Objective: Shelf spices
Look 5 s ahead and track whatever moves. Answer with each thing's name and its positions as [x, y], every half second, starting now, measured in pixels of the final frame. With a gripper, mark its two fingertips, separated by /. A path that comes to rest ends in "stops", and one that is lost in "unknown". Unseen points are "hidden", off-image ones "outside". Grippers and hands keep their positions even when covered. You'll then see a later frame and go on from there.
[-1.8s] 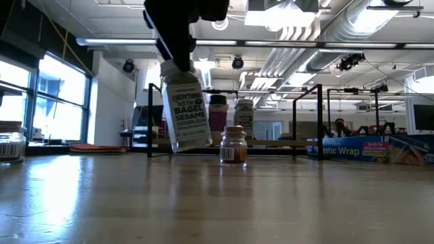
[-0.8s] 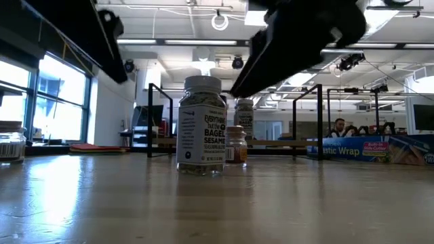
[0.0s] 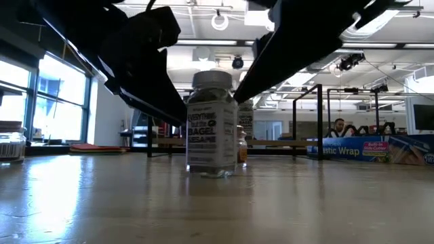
bagel seasoning bottle with white cap: [212, 125] [213, 124] [215, 124] [216, 125] [216, 125] [216, 125] [216, 125] [219, 124] [226, 132] [235, 147] [244, 161]
robot's left gripper: [181, 123]/[189, 119] [180, 112]/[186, 98] [194, 104]/[204, 82] [184, 99]/[191, 80] outside outside [159, 6]/outside [155, 6]/outside [155, 26]/outside [164, 136]/[166, 120] [201, 163]/[203, 159]
robot's right gripper: [244, 94]/[236, 101] [256, 107]/[260, 114] [234, 108]/[242, 110] [256, 65]/[256, 76] [225, 44]/[231, 58] outside/[206, 9] [190, 33]/[202, 55] [198, 77]/[211, 86] [200, 77]/[209, 86] [276, 121]/[284, 130] [237, 154]/[243, 158]

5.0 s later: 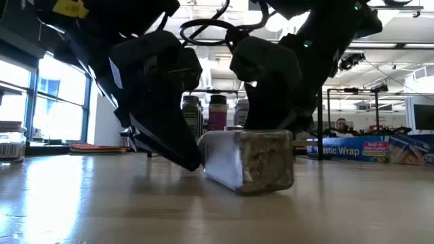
bagel seasoning bottle with white cap: [244, 161] [233, 133] [214, 118] [194, 120] [194, 121] [199, 123] [200, 123] [210, 121] [220, 118] [251, 83] [253, 100]
robot's left gripper: [201, 163]/[203, 159] [197, 103]/[198, 99] [206, 74]/[208, 69] [184, 84]/[185, 79] [158, 139]/[158, 135] [159, 133]/[160, 131] [171, 119]/[173, 117] [179, 109]/[181, 106] [181, 106]/[184, 104] [156, 51]/[158, 47] [155, 47]/[157, 43]
robot's right gripper: [237, 154]/[243, 158] [224, 108]/[230, 110] [248, 93]/[254, 96] [269, 91]/[273, 92] [229, 108]/[228, 113] [251, 95]/[250, 97] [242, 108]/[242, 108] [205, 72]/[208, 80] [193, 86]/[198, 94] [255, 33]/[254, 35] [247, 88]/[244, 89]

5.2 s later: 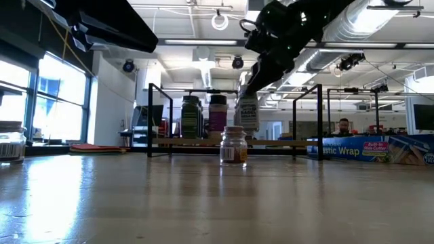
small glass spice jar with cork lid: [9, 142] [9, 142] [9, 142] [9, 142] [9, 142] [9, 142] [9, 142] [18, 142] [34, 142] [63, 143] [88, 143]
robot's left gripper: [156, 47]/[157, 42] [155, 47]/[156, 43] [155, 47]/[156, 43] [155, 48]/[156, 43] [153, 47]/[155, 42] [158, 50]/[160, 46] [158, 49]/[160, 45] [39, 22]/[30, 13] outside [53, 150]/[37, 154] [57, 144]/[45, 152]
robot's right gripper: [245, 92]/[242, 93] [244, 103]/[242, 103] [246, 103]/[243, 101] [246, 93]/[243, 89] [255, 97]/[253, 98] [250, 107]/[251, 107] [252, 113]/[253, 114] [264, 101]/[264, 102] [284, 30]/[283, 34] [294, 13]/[292, 17] [292, 11]/[291, 15]

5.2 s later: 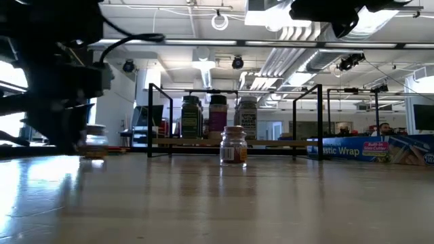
small glass spice jar with cork lid: [94, 143] [192, 146] [234, 147] [280, 147] [279, 146] [274, 127] [271, 11] [275, 54] [264, 106] [264, 119] [267, 121]
small glass spice jar with cork lid: [233, 146] [233, 146] [242, 146] [256, 146] stops
robot's left gripper: [85, 148]/[74, 154] [150, 149]/[143, 154] [205, 159]/[202, 164] [182, 156]/[179, 160] [163, 153]/[160, 158] [166, 150]/[164, 155] [170, 146]/[169, 149] [176, 141]/[175, 144] [177, 140]/[176, 143] stops
robot's right gripper: [292, 10]/[290, 15] [292, 10]/[290, 15] [283, 19]/[282, 24] [284, 59]/[281, 67] [265, 138]/[266, 136] [257, 126]/[258, 128] outside/[266, 5] [267, 50]/[271, 53] [256, 109]/[262, 110] [256, 116]/[263, 118] [261, 118]/[263, 118]

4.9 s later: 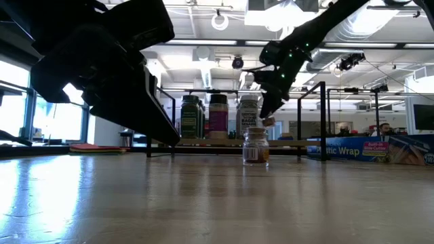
small glass spice jar with cork lid: [267, 121] [269, 125] [273, 129] stops
robot's left gripper: [178, 139]/[177, 142] [186, 137]/[186, 140] [186, 138]/[186, 141] [185, 140]/[184, 142] [183, 138]/[183, 141] [181, 133]/[180, 136] [183, 126]/[183, 128] [183, 125]/[182, 126] [166, 87]/[166, 88] [143, 116]/[143, 119] [138, 115]/[137, 117]
robot's right gripper: [260, 117]/[263, 117] [263, 123]/[264, 124] [266, 127]/[266, 128] [267, 121]/[268, 122] [264, 58]/[265, 63] outside/[275, 19] outside/[251, 40] [256, 26]/[246, 46] [268, 96]/[262, 100] [243, 117]/[246, 120] [249, 131]/[253, 128]

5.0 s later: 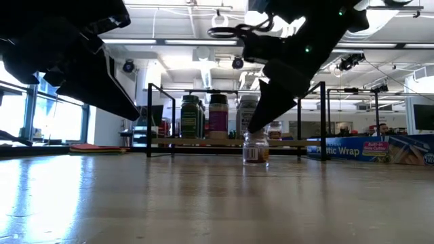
small glass spice jar with cork lid: [256, 146] [260, 126] [264, 105] [280, 88] [279, 122] [278, 129] stops
robot's left gripper: [138, 115]/[137, 117] [139, 115]/[138, 117] [139, 115]/[138, 117] [145, 109]/[144, 111] [146, 109]/[145, 110] [146, 108]/[146, 109] [146, 108]/[145, 109] [146, 108]/[145, 109] [146, 107]/[146, 108] [148, 105]/[148, 106] [150, 104]/[149, 104]
robot's right gripper: [249, 131]/[253, 128] [247, 137]/[249, 136] [264, 93]/[265, 95] [279, 83]/[282, 83] [275, 120]/[279, 119] [271, 121]/[276, 120] [272, 120]/[279, 117] [279, 71]/[281, 70] outside outside outside

